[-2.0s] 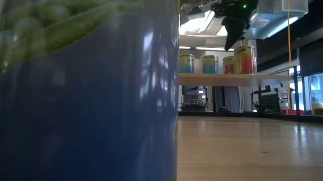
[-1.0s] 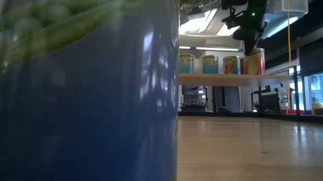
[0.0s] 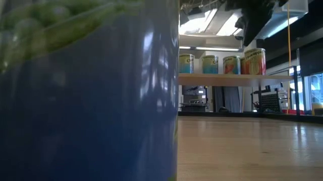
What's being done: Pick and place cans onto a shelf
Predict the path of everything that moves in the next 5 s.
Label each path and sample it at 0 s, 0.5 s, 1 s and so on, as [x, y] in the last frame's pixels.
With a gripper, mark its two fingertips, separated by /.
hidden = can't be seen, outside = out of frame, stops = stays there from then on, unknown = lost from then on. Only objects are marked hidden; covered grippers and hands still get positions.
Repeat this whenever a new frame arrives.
robot's left gripper: outside [122, 15]/[121, 15] [142, 42]/[141, 42] [153, 57]/[153, 57] [153, 59]/[153, 59] [156, 77]/[154, 79] [152, 84]/[150, 85] [154, 88]/[152, 89] [153, 91]/[151, 92] [150, 92]/[150, 92] [148, 84]/[148, 84]
robot's right gripper: [245, 45]/[245, 45] [266, 23]/[266, 23] outside outside stops

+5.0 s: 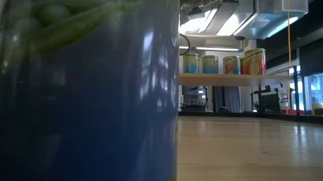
carrots can: hidden hidden hidden [191, 18] [189, 47] [185, 54] [186, 58] [184, 57] [184, 56] [189, 54] [192, 53]
robot's left gripper: [148, 84]/[148, 84] [146, 52]/[146, 52] [156, 9]/[156, 9] [180, 4]/[180, 4] [181, 33]/[181, 33] [177, 39]/[177, 39] [178, 47]/[178, 47] [177, 45]/[177, 45] [177, 44]/[177, 44] [181, 41]/[181, 41] [182, 40]/[182, 40]

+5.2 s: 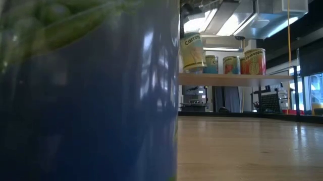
carrots can: [193, 52] [198, 69] [199, 92] [201, 98] [205, 100] [207, 101] stops
robot's left gripper: [183, 36]/[183, 36] [189, 48]/[189, 48] [190, 72]/[190, 72] [197, 75]/[197, 75] [200, 75]/[199, 75] [200, 73]/[199, 74] [191, 40]/[190, 40] [170, 0]/outside outside outside outside
robot's right gripper: outside outside outside outside outside outside outside [255, 17]/[254, 18] [237, 38]/[233, 38] [230, 72]/[225, 71] [227, 76]/[222, 75]

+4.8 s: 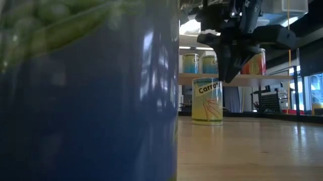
carrots can: [207, 102] [207, 102] [208, 102] [207, 102] [206, 98] [210, 81] [214, 47] [224, 38] [231, 43] [232, 54] [231, 60]
robot's right gripper: [227, 81]/[222, 79] [225, 75]/[220, 73] [223, 77]/[219, 76] [222, 82]/[217, 81] [215, 87]/[215, 87] [218, 67]/[218, 67] [222, 31]/[222, 31] [230, 17]/[230, 17] [233, 29]/[233, 29] [229, 40]/[229, 40] [228, 50]/[228, 50]

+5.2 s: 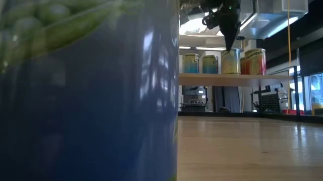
blue peas can: [87, 85] [87, 85] [87, 85] [87, 85] [87, 85] [87, 85] [87, 85] [87, 85] [87, 85] [91, 82] [92, 72]
robot's left gripper: outside outside outside outside outside outside outside [129, 5]/outside [122, 16]/outside [119, 26]/[117, 5] [133, 25]/[133, 25]
robot's right gripper: [228, 52]/[228, 52] [227, 52]/[228, 52] [229, 46]/[230, 47] [228, 20]/[228, 22] [238, 0]/[236, 3] stops

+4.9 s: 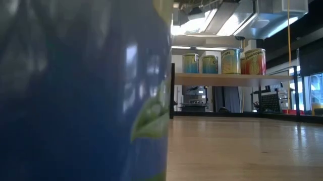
blue peas can: [81, 78] [161, 31] [194, 12] [198, 17] [193, 30] [195, 48] [210, 84] [210, 96] [209, 101] stops
robot's left gripper: [131, 25]/[131, 24] outside outside [193, 2]/[193, 2] [185, 17]/[185, 17] [190, 34]/[190, 34] [210, 62]/[210, 62] [211, 72]/[211, 71] [212, 62]/[212, 61] [162, 14]/[162, 12] outside
robot's right gripper: outside/[237, 2] outside/[237, 2] outside outside outside outside outside outside outside outside [257, 16]/[252, 18]

